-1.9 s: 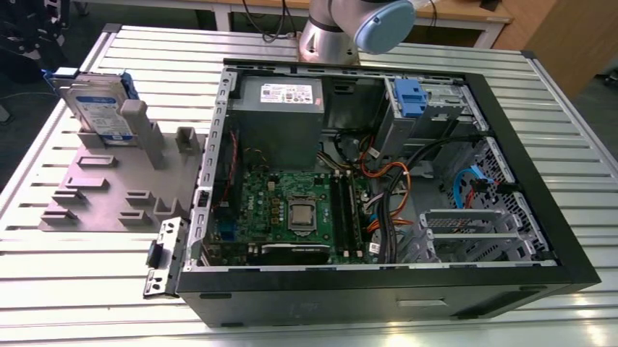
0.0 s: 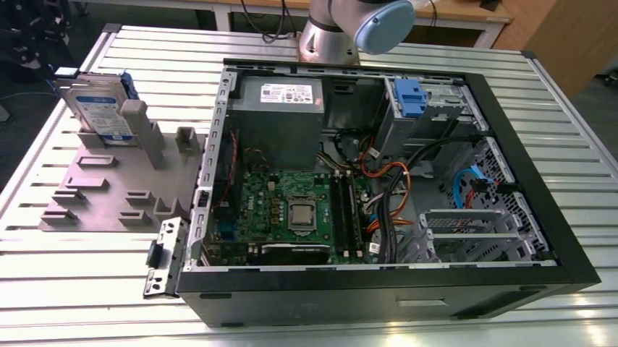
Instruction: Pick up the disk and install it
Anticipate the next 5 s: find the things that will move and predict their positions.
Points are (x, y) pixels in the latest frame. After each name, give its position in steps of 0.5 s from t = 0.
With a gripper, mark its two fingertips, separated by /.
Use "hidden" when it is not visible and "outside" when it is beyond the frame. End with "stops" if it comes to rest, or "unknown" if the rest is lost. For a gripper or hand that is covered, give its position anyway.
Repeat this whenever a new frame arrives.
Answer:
gripper: (68, 61)/(51, 76) (69, 62)/(52, 78) (69, 62)/(54, 78) (70, 61)/(56, 77) (71, 63)/(57, 79) (72, 64)/(58, 80) (72, 65)/(60, 81) (72, 66)/(60, 82) (72, 67)/(61, 83) (74, 69)/(62, 85) (76, 73)/(65, 89)

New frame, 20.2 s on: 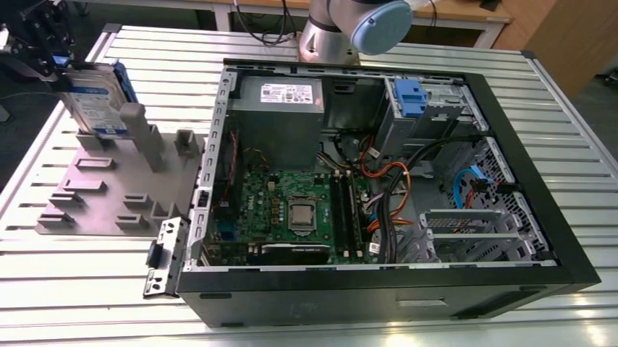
hard disk in blue caddy: (98, 99) (97, 98) (96, 97) (96, 96) (95, 95) (95, 94) (94, 93) (94, 92) stops
gripper: (74, 78)/(65, 89) (73, 76)/(64, 88) (71, 75)/(62, 86) (71, 74)/(62, 85) (71, 74)/(62, 85) (70, 73)/(61, 84) (69, 71)/(60, 82) (68, 69)/(59, 80) stops

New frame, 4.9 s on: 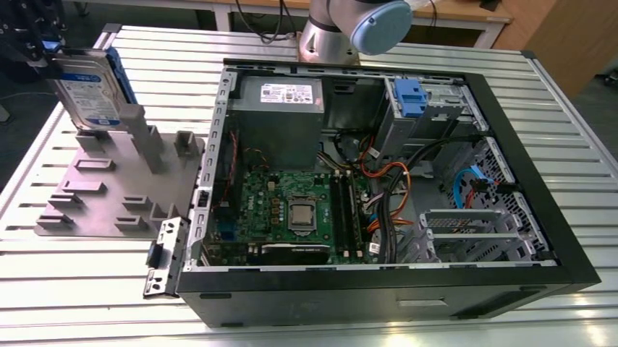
gripper: (65, 65)/(56, 76) (65, 64)/(55, 75) (64, 62)/(54, 73) (63, 60)/(53, 71) (62, 59)/(52, 70) (61, 57)/(51, 68) (60, 56)/(50, 67) stops

